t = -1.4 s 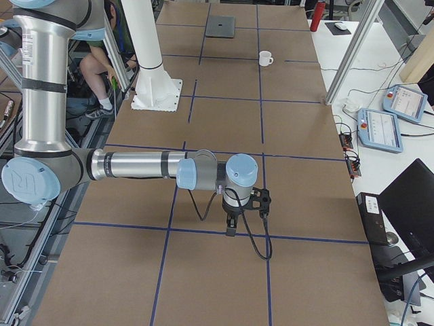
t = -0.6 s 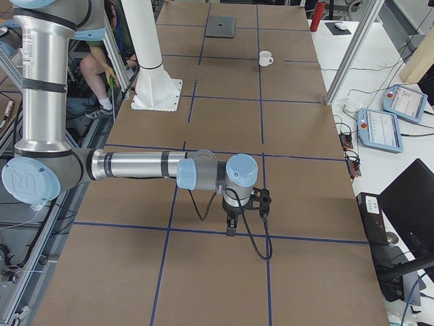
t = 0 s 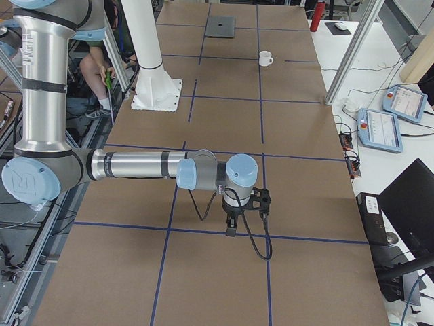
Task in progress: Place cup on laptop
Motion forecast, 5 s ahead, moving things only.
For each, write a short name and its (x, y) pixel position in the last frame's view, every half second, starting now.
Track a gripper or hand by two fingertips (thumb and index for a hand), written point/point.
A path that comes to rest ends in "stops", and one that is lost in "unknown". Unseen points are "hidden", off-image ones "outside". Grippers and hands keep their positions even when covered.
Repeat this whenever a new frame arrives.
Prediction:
white cup: (265, 58) (265, 58) (265, 58) (265, 58) (265, 58) (265, 58) (265, 58) (266, 53) (270, 38) (266, 22) (252, 9)
human hand on the left: (109, 77)/(107, 83) (111, 73)/(109, 78) (113, 68)/(111, 73) (114, 65)/(113, 69) stops
robot's left gripper: (255, 0)/(250, 5) (254, 17)/(251, 23) (260, 35)/(257, 40) (272, 45)/(270, 52) (276, 51)/(275, 58) (273, 57)/(271, 64) (272, 59)/(270, 66) (272, 63)/(271, 64) (279, 48)/(279, 50) (276, 24)/(276, 25) (256, 11)/(257, 12)

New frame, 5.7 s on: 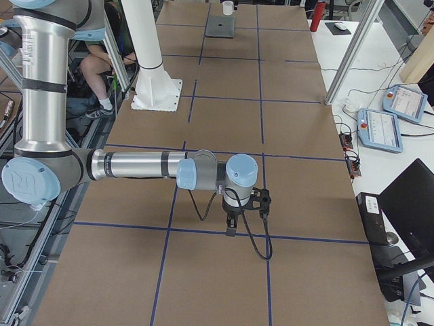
white cup: (229, 7) (226, 12) (224, 15) (223, 18) stops
human hand on the left: (114, 65)/(113, 69) (114, 65)/(113, 69) (114, 65)/(113, 69) (114, 65)/(113, 69) (114, 65)/(113, 69) (114, 66)/(113, 70) (113, 68)/(111, 72) (112, 72)/(109, 76) (113, 73)/(110, 77) stops
robot's left gripper: (235, 11)/(235, 12) (232, 15)/(232, 16) (230, 20)/(230, 20) (229, 22)/(230, 23) (229, 23)/(229, 23) (228, 21)/(229, 24) (230, 19)/(231, 23) (236, 13)/(235, 18) outside/(239, 4) outside outside

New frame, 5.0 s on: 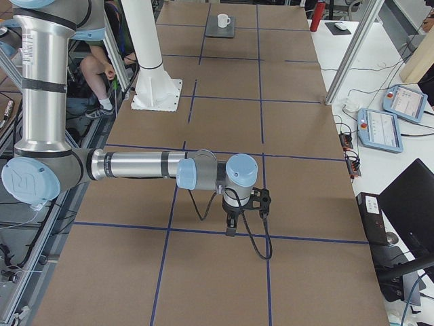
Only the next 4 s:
human hand on the left: (114, 74)/(112, 79) outside outside outside outside (113, 62)/(111, 66) (115, 73)/(112, 78) (111, 73)/(108, 79) (106, 69)/(102, 74)

